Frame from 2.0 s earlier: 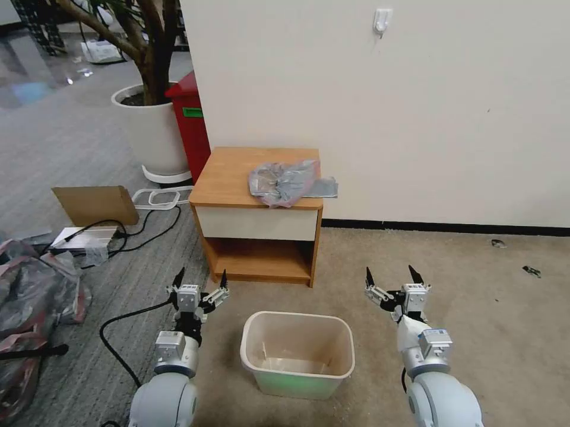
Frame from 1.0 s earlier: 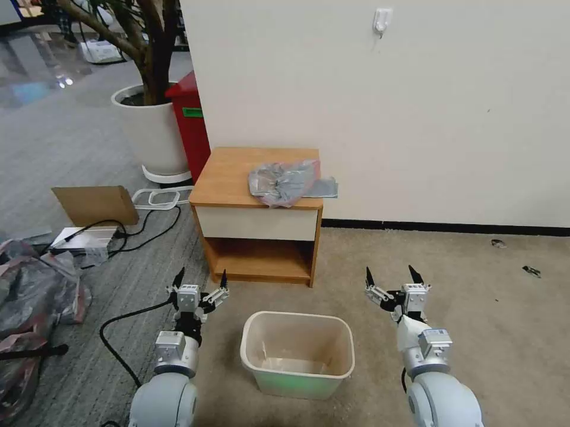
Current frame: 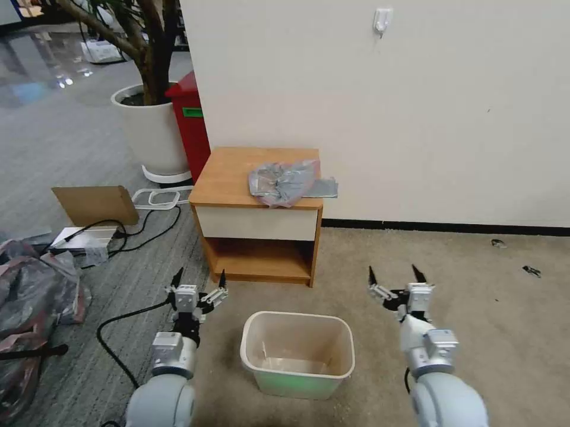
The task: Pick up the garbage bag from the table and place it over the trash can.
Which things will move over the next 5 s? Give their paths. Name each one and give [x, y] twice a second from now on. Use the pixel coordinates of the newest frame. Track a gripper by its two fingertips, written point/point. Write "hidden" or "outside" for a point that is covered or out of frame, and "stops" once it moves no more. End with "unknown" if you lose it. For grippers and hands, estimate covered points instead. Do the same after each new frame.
gray garbage bag with pink trim: [289, 183] [289, 183] [289, 183] [289, 183] [289, 183] [286, 190] [274, 223] [261, 256] [259, 286] [262, 314] [266, 341]
robot's left gripper: [180, 270]/[221, 271] [150, 270]/[199, 270] [134, 275]/[188, 276] [118, 278]/[173, 280] [109, 284]/[164, 283] [109, 285]/[164, 284] [109, 285]/[165, 284] [109, 283]/[165, 282] [111, 281]/[167, 281] [120, 281]/[174, 281] [133, 283]/[185, 284]
robot's right gripper: [419, 265]/[376, 265] [482, 249]/[429, 241] [415, 229]/[388, 213] [358, 210]/[349, 185] [336, 203]/[330, 177] [329, 190]/[326, 179] [333, 182]/[333, 182] [313, 217]/[313, 217] [296, 298]/[296, 297] [321, 324]/[321, 324] [339, 336]/[326, 323]

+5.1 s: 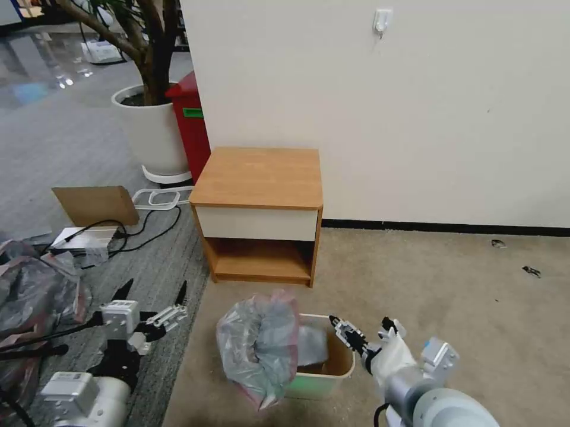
gray garbage bag with pink trim: [266, 347] [270, 345] [273, 344] [273, 342] [272, 341] [272, 338] [272, 334] [272, 330] [274, 325] [278, 318] [281, 311]
cream and green trash can: [297, 354] [297, 354] [297, 354] [297, 354] [297, 354] [297, 352] [298, 348] [299, 343] [302, 339] [304, 336] [306, 335]
robot's left gripper: [133, 283]/[185, 284] [195, 282]/[240, 298] [245, 290]/[284, 311] [240, 315]/[273, 328] [235, 324]/[266, 334] [234, 328]/[259, 334] [234, 330]/[260, 337] [251, 323]/[257, 324] [252, 305]/[255, 306] [256, 300]/[259, 301] [256, 301]/[259, 301]
robot's right gripper: [346, 336]/[329, 319] [356, 331]/[328, 306] [367, 328]/[339, 303] [365, 330]/[337, 306] [365, 334]/[336, 310] [367, 333]/[338, 310] [371, 332]/[342, 309] [353, 328]/[323, 310] [327, 320]/[299, 308] [310, 312]/[296, 305] [310, 304]/[310, 304]

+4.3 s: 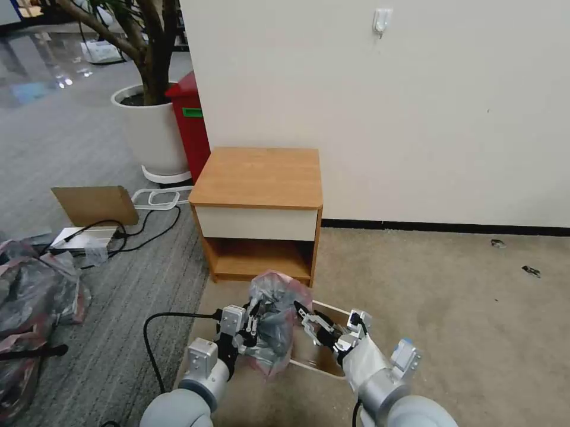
gray garbage bag with pink trim: [277, 321] [280, 314] [283, 307] [280, 301] [272, 295] [268, 290] [269, 289] [270, 291] [272, 285] [272, 280] [271, 279]
cream and green trash can: [304, 336] [306, 336] [307, 335] [303, 328] [293, 317] [288, 310] [289, 309] [289, 309] [285, 299] [279, 290] [276, 285]
robot's left gripper: [255, 302]/[259, 303] [255, 300]/[258, 301] [256, 301]/[259, 302] [264, 302]/[268, 303] [243, 287]/[246, 288] [239, 281]/[243, 281] [240, 280]/[244, 281] [240, 283]/[244, 283] [236, 287]/[239, 286] [228, 281]/[231, 280] [223, 276]/[227, 276]
robot's right gripper: [316, 314]/[296, 304] [308, 309]/[302, 307] [317, 281]/[317, 281] [325, 257]/[324, 257] [333, 278]/[317, 271] [305, 306]/[277, 291] [293, 300]/[277, 292] [285, 295]/[285, 295] [312, 283]/[312, 283] [326, 281]/[326, 281] [337, 282]/[337, 282]

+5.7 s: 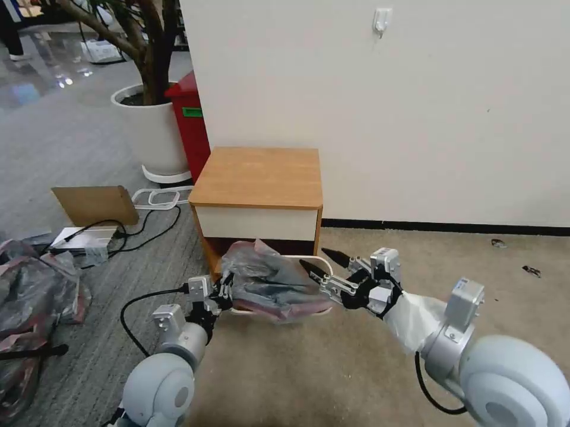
gray garbage bag with pink trim: [273, 282] [272, 282] [272, 281] [273, 281] [284, 279] [295, 275] [302, 272] [306, 270] [306, 270] [294, 264] [282, 258]
cream and green trash can: [281, 286] [281, 285] [281, 284] [282, 286] [289, 292] [296, 294] [299, 285] [298, 275] [298, 271] [287, 266] [276, 261]
robot's left gripper: [229, 276]/[232, 275] [227, 272]/[231, 272] [229, 267]/[232, 267] [229, 269]/[233, 269] [237, 275]/[240, 275] [241, 273]/[244, 273] [244, 269]/[247, 269] [243, 262]/[246, 262] [244, 261]/[247, 260] [242, 263]/[245, 262] [221, 261]/[224, 260]
robot's right gripper: [325, 253]/[304, 263] [309, 239]/[274, 266] [303, 247]/[277, 270] [291, 253]/[284, 259] [291, 241]/[291, 241] [309, 235]/[309, 235] [331, 238]/[331, 238] [346, 235]/[346, 235] [349, 235]/[344, 232] [367, 238]/[355, 221] [357, 237]/[344, 211]

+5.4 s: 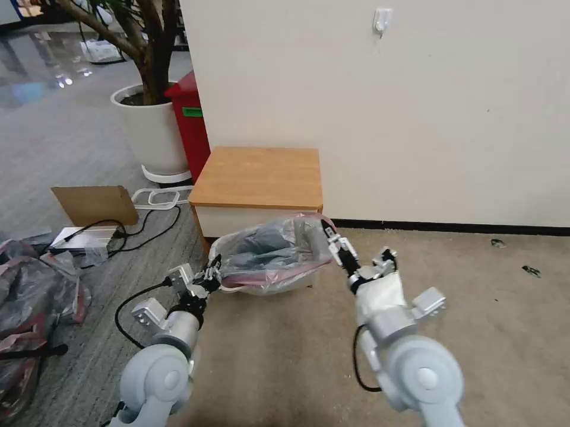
gray garbage bag with pink trim: [273, 254] [275, 253] [279, 252] [286, 254] [284, 251] [275, 251] [280, 253] stops
cream and green trash can: [267, 257] [270, 256] [274, 255] [281, 255] [278, 252] [272, 255] [277, 256] [282, 257] [283, 256] [281, 254] [278, 252]
robot's left gripper: [218, 258]/[220, 257] [220, 258]/[222, 257] [223, 259]/[226, 258] [229, 258]/[231, 257] [229, 258]/[231, 256] [230, 258]/[232, 256] [236, 261]/[238, 259] [233, 253]/[235, 250] [238, 253]/[240, 251] [232, 257]/[233, 255] [227, 256]/[228, 254]
robot's right gripper: [331, 246]/[317, 223] [324, 235]/[318, 224] [329, 233]/[329, 233] [343, 245]/[342, 245] [333, 249]/[333, 249] [320, 259]/[320, 259] [334, 257]/[334, 257] [333, 276]/[333, 276] [339, 275]/[339, 275] [348, 277]/[342, 275] [352, 292]/[337, 282]

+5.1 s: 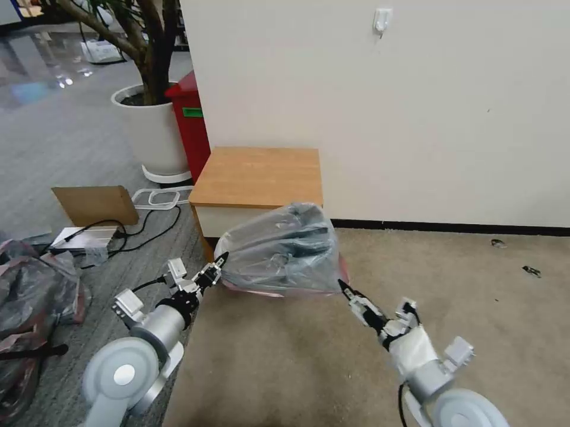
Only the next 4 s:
gray garbage bag with pink trim: [282, 253] [291, 280] [292, 286] [299, 285] [305, 283] [310, 283] [319, 291] [316, 288] [313, 285]
cream and green trash can: [278, 252] [289, 278] [292, 284] [298, 284] [305, 282] [310, 282] [318, 289] [315, 286] [311, 283]
robot's left gripper: [226, 258]/[228, 256] [238, 267]/[241, 266] [241, 264]/[244, 264] [247, 259]/[251, 259] [253, 255]/[256, 256] [257, 250]/[260, 251] [265, 253]/[268, 254] [266, 253]/[269, 254] [256, 255]/[259, 255]
robot's right gripper: [360, 293]/[343, 281] [343, 230]/[313, 242] [280, 258]/[270, 270] [288, 273]/[288, 273] [283, 272]/[283, 273] [284, 268]/[284, 268] [284, 265]/[284, 265] [287, 269]/[287, 269] [284, 270]/[284, 270]

